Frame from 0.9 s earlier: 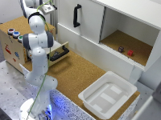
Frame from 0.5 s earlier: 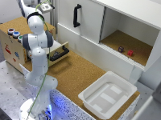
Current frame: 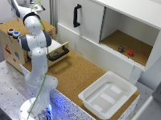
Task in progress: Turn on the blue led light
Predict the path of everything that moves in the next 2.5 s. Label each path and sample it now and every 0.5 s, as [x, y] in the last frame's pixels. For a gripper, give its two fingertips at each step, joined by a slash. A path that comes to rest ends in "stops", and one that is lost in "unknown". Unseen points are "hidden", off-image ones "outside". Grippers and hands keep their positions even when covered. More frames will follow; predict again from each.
gripper: [29, 20]/[21, 21] [18, 20]/[8, 22] [16, 21]/[6, 23] [14, 23]/[10, 24] [13, 26]/[13, 26] [16, 29]/[16, 29]

